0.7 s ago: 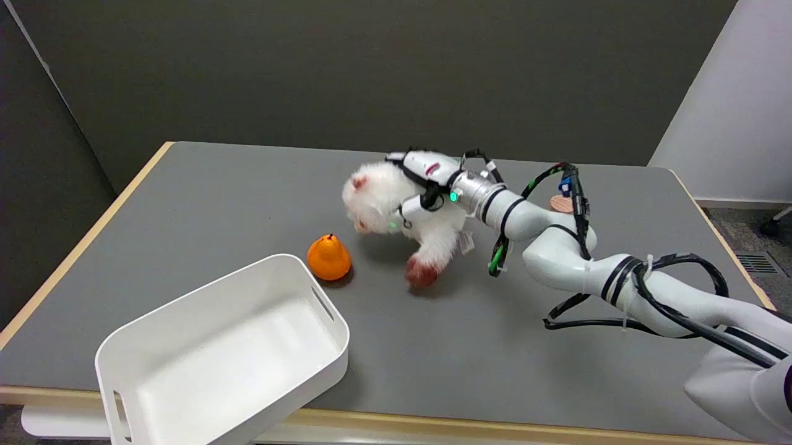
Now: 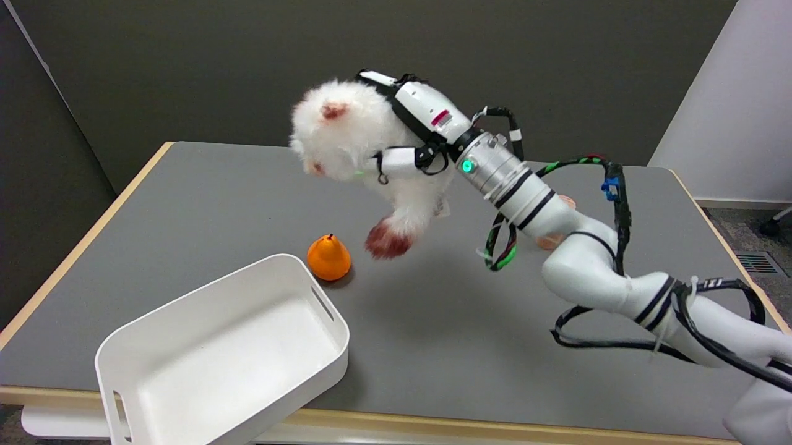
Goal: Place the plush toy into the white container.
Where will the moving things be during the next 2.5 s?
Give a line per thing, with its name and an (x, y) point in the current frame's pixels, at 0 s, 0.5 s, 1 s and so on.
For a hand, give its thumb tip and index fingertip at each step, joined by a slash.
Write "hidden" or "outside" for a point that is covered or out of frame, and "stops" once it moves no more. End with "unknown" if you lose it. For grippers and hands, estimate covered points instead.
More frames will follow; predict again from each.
white and red plush toy: (372, 157) (300, 192) (227, 226) (155, 261) (156, 311) (157, 361)
white robot hand: (356, 172)/(344, 94) (283, 210)/(267, 124) (209, 248)/(191, 154) (135, 286)/(114, 184) (160, 246)/(156, 144) (184, 206)/(198, 104)

